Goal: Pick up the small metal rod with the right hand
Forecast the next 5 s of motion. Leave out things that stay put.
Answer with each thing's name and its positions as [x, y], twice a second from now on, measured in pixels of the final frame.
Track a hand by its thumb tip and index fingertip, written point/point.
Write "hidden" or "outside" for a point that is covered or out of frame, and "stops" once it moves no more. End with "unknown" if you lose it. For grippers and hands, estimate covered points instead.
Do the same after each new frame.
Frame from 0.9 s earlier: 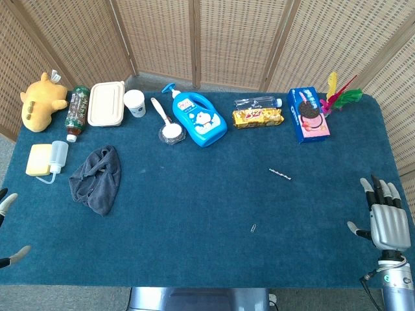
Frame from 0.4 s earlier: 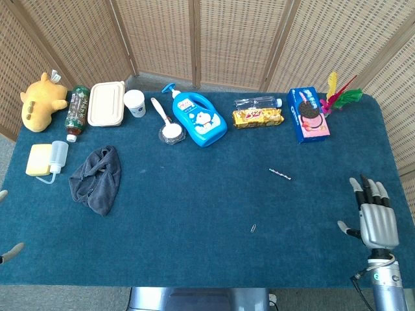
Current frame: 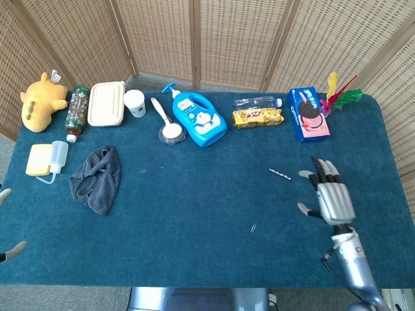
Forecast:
right robot hand: [298, 203]/[299, 173] [268, 181]/[267, 162] [268, 174]/[269, 160] [271, 173]/[273, 163] [273, 174]/[275, 166] [272, 174]/[275, 167] [272, 174]/[274, 167] [271, 175]/[273, 169] [271, 175]/[273, 171] [270, 175]/[272, 172] [266, 174]/[267, 171]

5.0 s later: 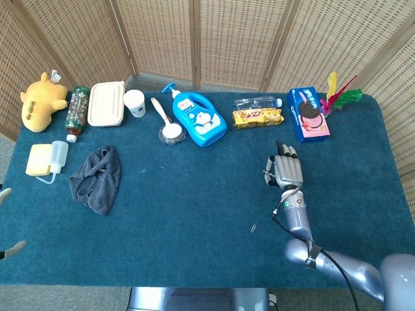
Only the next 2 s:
small metal rod: [274, 176] [268, 181] [266, 198] [261, 216] [256, 228]
left robot hand: [25, 242]/[11, 189] [27, 243]/[14, 190] [29, 244]/[16, 191] [31, 245]/[19, 192] [32, 246]/[21, 192]
right robot hand: [266, 174]/[267, 171] [261, 178]/[261, 174] [260, 195]/[260, 191] [257, 213]/[256, 209] [252, 224]/[251, 221]

